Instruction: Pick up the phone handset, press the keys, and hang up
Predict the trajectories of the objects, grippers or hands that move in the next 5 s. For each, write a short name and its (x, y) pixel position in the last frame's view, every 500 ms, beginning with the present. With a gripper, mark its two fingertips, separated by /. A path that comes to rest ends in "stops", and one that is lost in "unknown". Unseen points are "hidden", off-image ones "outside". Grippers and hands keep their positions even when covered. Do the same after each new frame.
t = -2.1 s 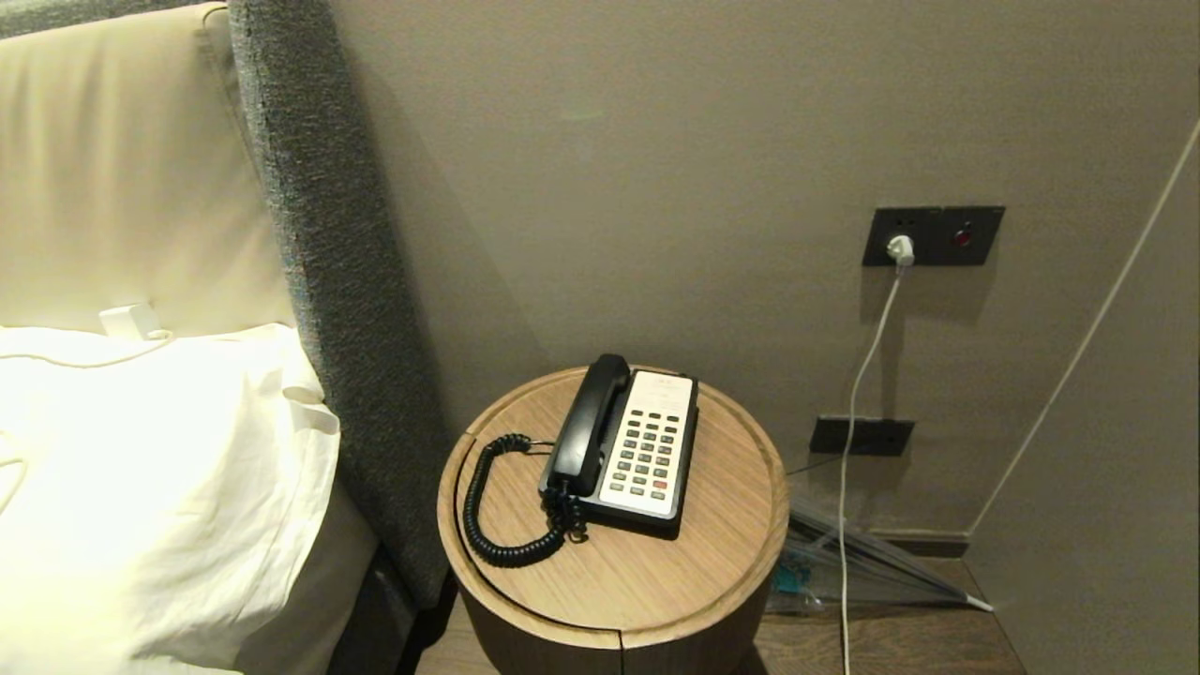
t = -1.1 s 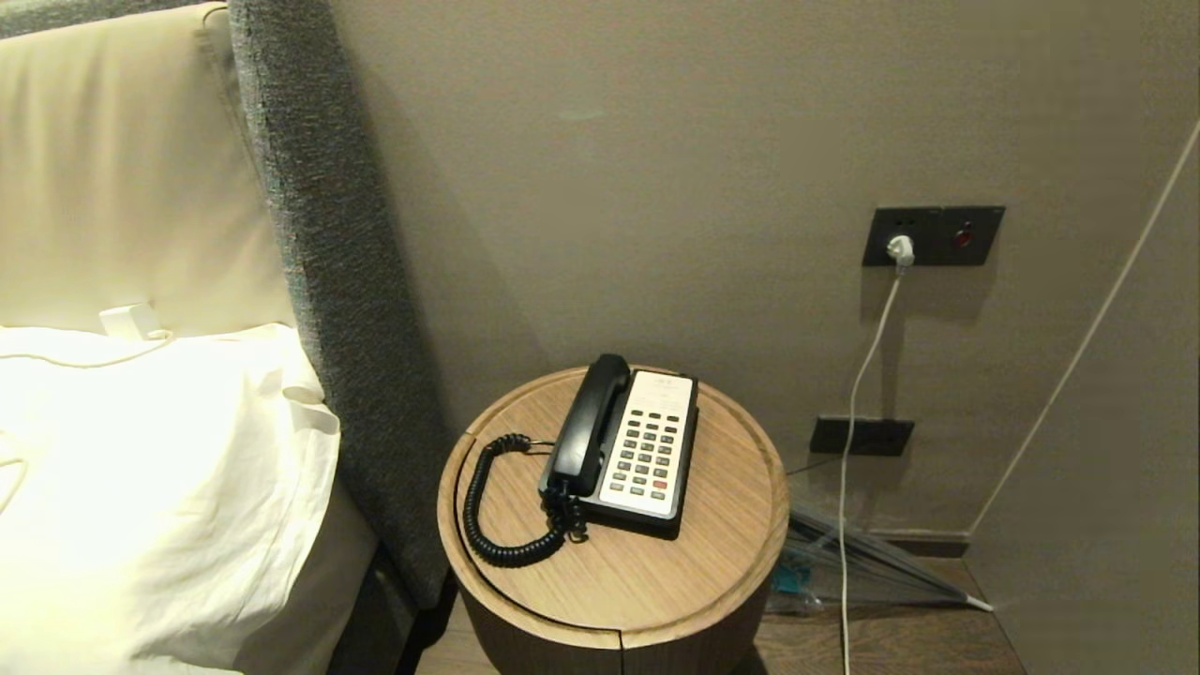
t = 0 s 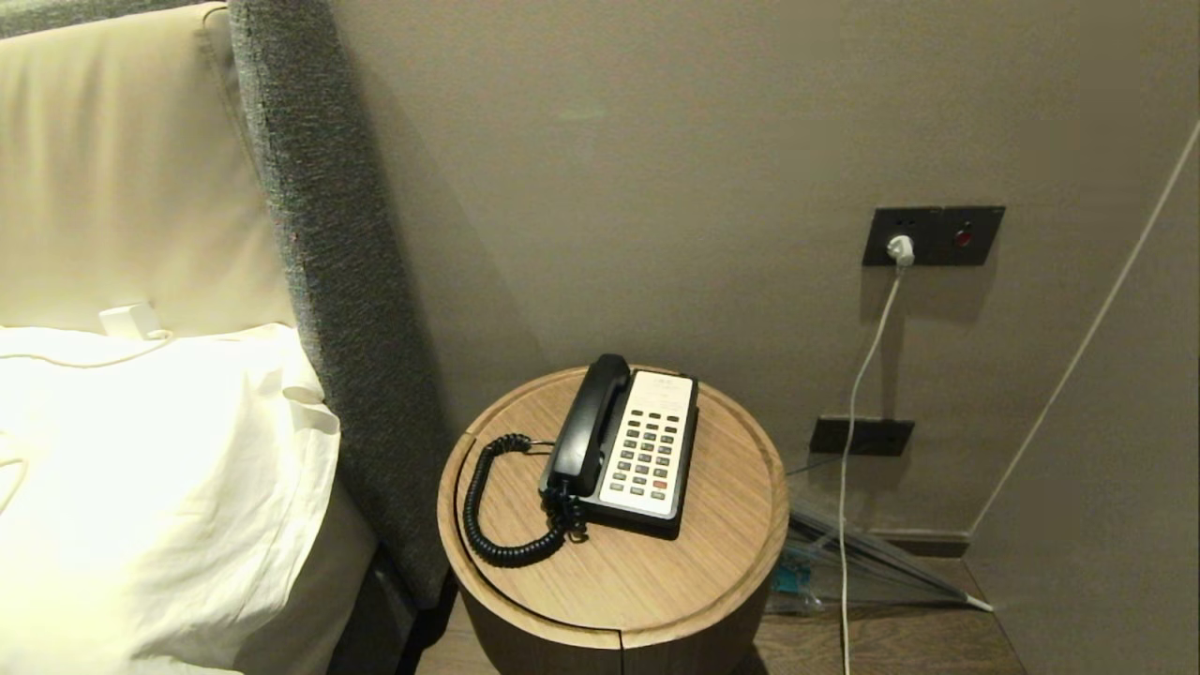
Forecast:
black phone handset: (589, 424) (589, 424) (589, 424) (589, 424) (589, 424) (589, 420) (585, 409) (584, 400) stops
phone base with white keypad: (623, 450) (623, 450) (623, 450) (623, 450) (623, 450) (623, 446) (623, 438) (625, 430) stops

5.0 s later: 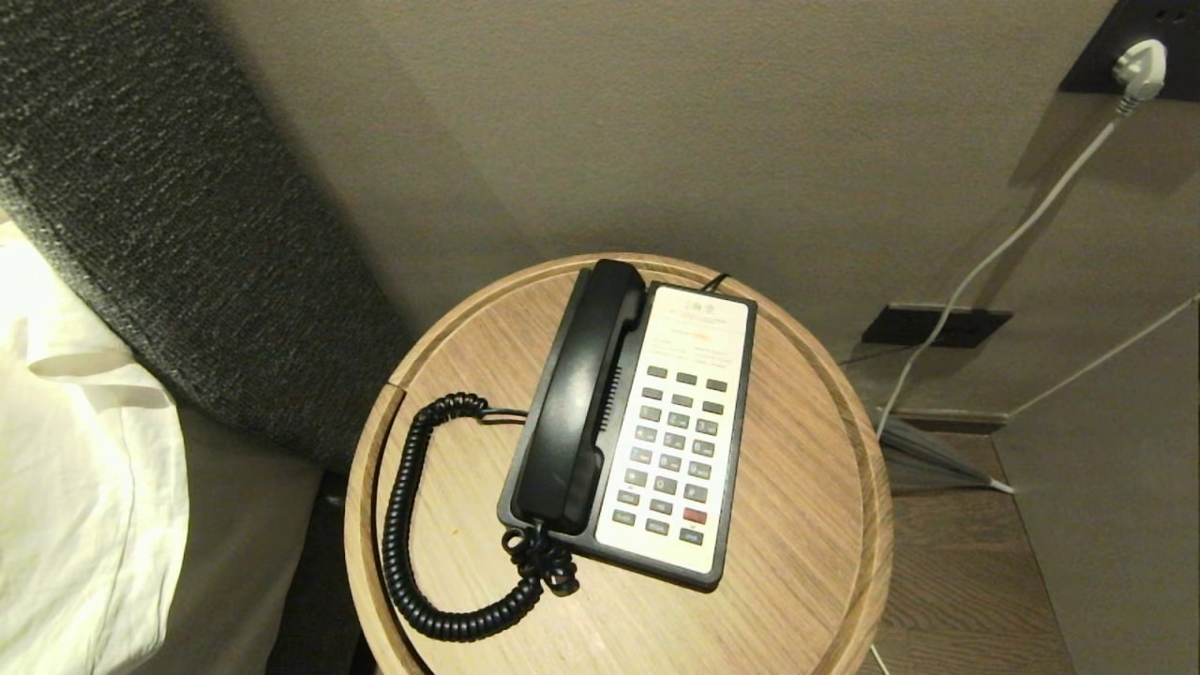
robot's left gripper: outside outside outside outside outside (145, 361)/(149, 361) (373, 344)/(377, 345) (474, 340)/(479, 342) (508, 332)/(578, 354) (514, 336)/(622, 377) (510, 345)/(630, 394)

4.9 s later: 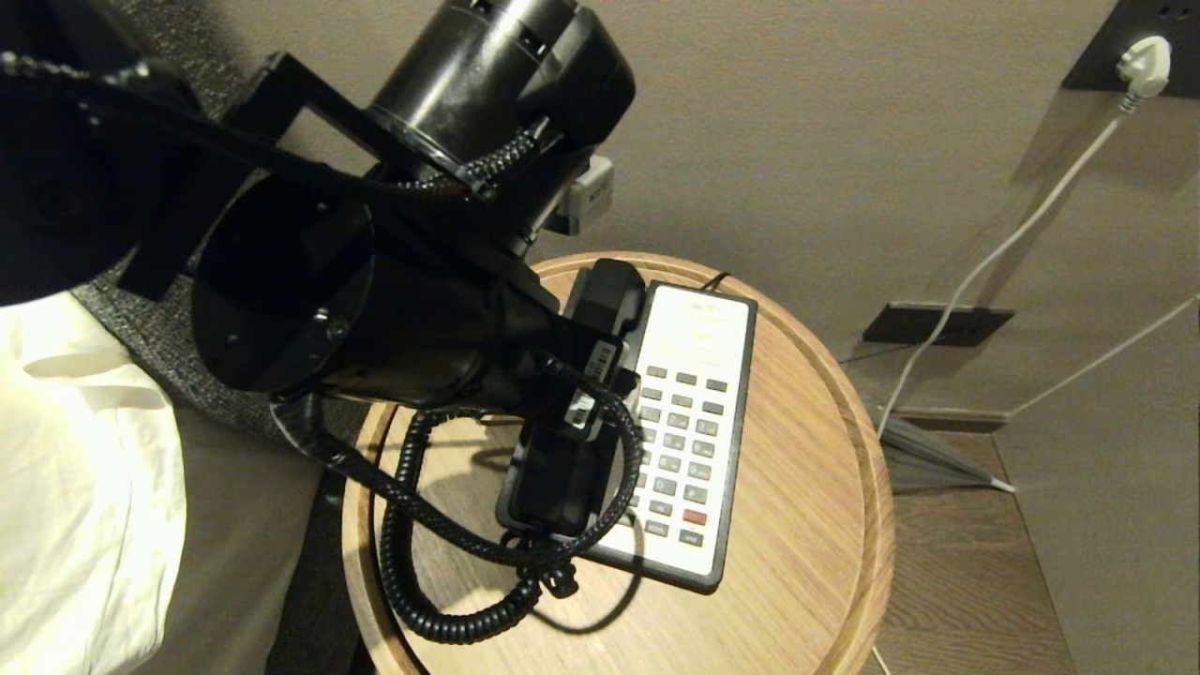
black phone handset: (579, 396) (579, 396) (575, 393) (566, 386) (547, 375) (503, 352) (407, 347) (271, 393) (127, 434) (69, 444) (46, 444)
robot's left gripper: (511, 343)/(630, 392) (508, 351)/(631, 404) (540, 367)/(598, 391) (542, 362)/(590, 382) (525, 340)/(575, 359) (490, 307)/(546, 322) (385, 312)/(445, 293) (252, 327)/(291, 285) (81, 447)/(78, 409) (12, 459)/outside (10, 457)/outside

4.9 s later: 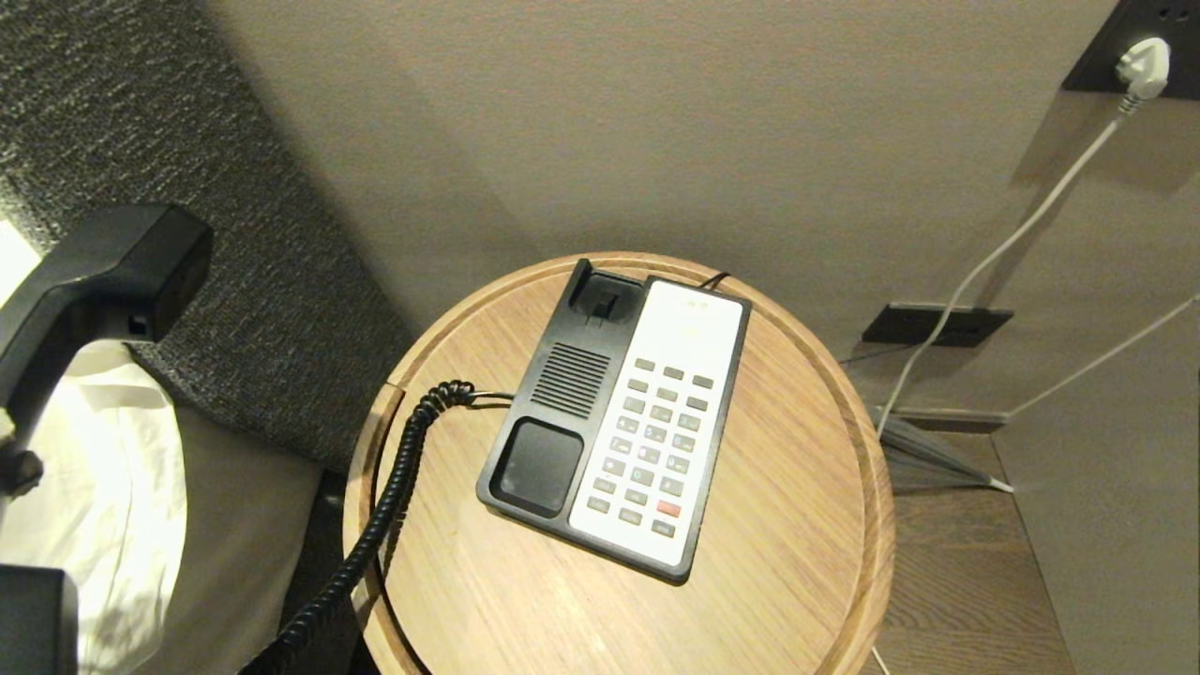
black phone handset: (47, 444) (43, 439) (48, 426) (69, 454) (84, 483) (101, 496) (107, 502) stops
robot's left gripper: (9, 458)/outside (11, 459)/outside (6, 424)/outside (59, 482)/(20, 452) (60, 499)/(16, 473) (82, 518)/(45, 497) (93, 527)/(59, 507) stops
robot's right gripper: outside outside outside outside (882, 297)/(884, 297) (747, 359)/(750, 358) (721, 408)/(724, 407) (713, 430)/(716, 430) (697, 433)/(700, 433) (695, 430)/(697, 429) (692, 412)/(695, 411)

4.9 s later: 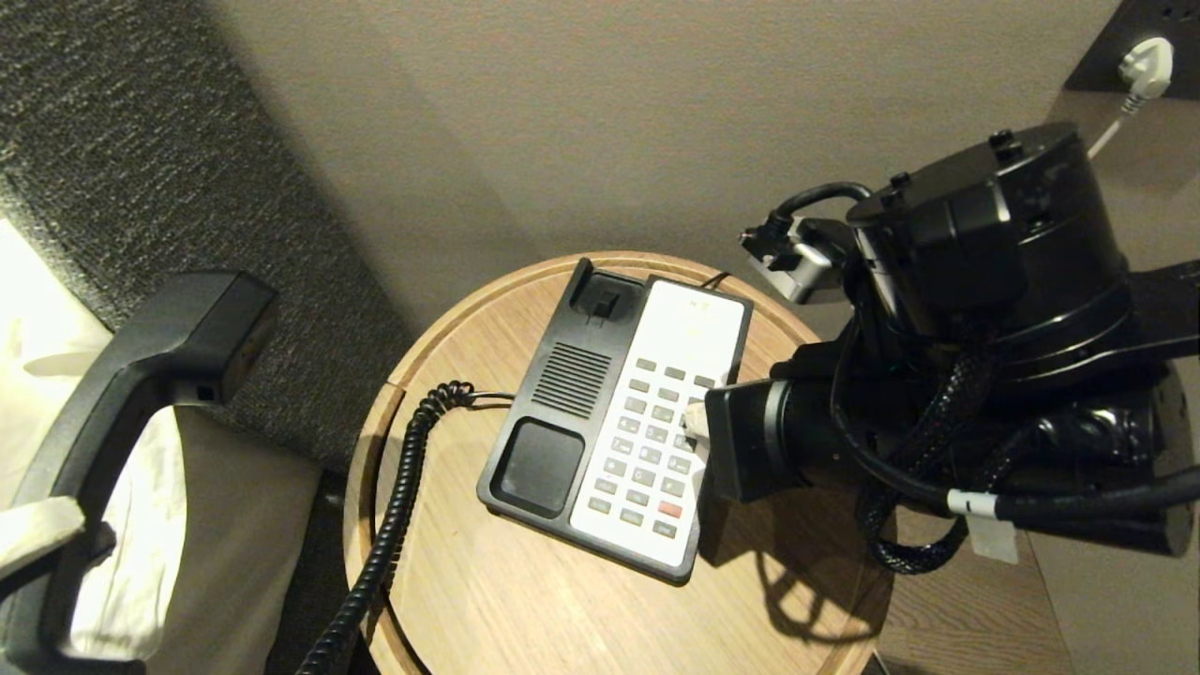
black phone handset: (109, 504) (110, 508) (111, 511) (109, 512) (110, 513) (111, 515) (109, 519) stops
robot's left gripper: (94, 527)/(60, 508) (94, 533)/(61, 514) (95, 534)/(62, 515) (93, 534)/(60, 516) (96, 537)/(64, 520) (96, 538)/(64, 520) (93, 542)/(61, 525) stops
robot's right gripper: (692, 414)/(694, 414) (696, 407)/(698, 406) (694, 396)/(697, 396) (693, 406)/(696, 405) (692, 412)/(694, 411) (690, 421)/(693, 421) (698, 436)/(700, 435) (695, 412)/(697, 411) (684, 431)/(687, 430) (688, 446)/(690, 445) (688, 444)/(690, 443)

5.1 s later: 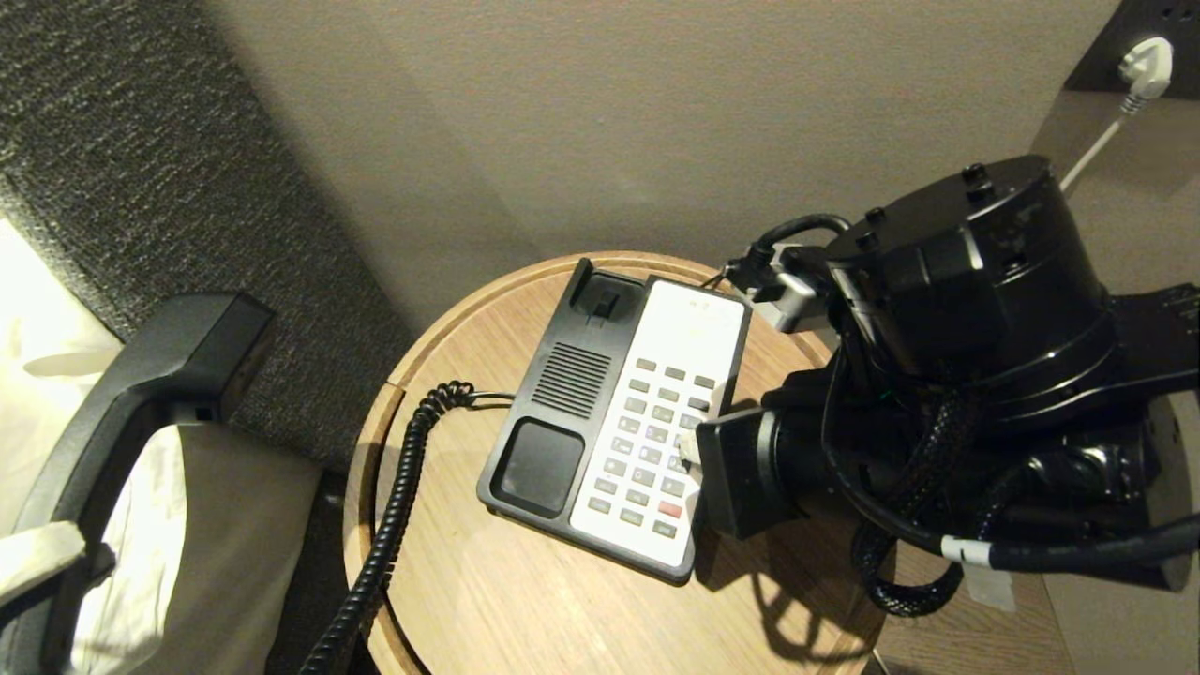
black phone handset: (107, 529) (110, 533) (112, 537) (115, 543) (116, 547) (116, 548) (116, 550) (116, 555) (120, 561) (123, 566) (126, 572)
robot's left gripper: (93, 549)/(61, 533) (92, 551)/(60, 535) (97, 555)/(66, 540) (100, 560)/(71, 546) (101, 566)/(73, 553) (101, 566)/(72, 553) (101, 567)/(72, 554) (100, 572)/(72, 560) (105, 575)/(78, 564) (105, 579)/(79, 568) (111, 585)/(87, 575)
robot's right gripper: (687, 442)/(690, 441) (686, 446)/(689, 446) (689, 441)/(692, 440) (693, 434)/(696, 433) (687, 445)/(690, 444) (681, 452)/(684, 452) (679, 456)/(682, 455) (686, 475)/(689, 473) (680, 470)/(683, 468) (658, 505)/(661, 503) (676, 528)/(679, 527)

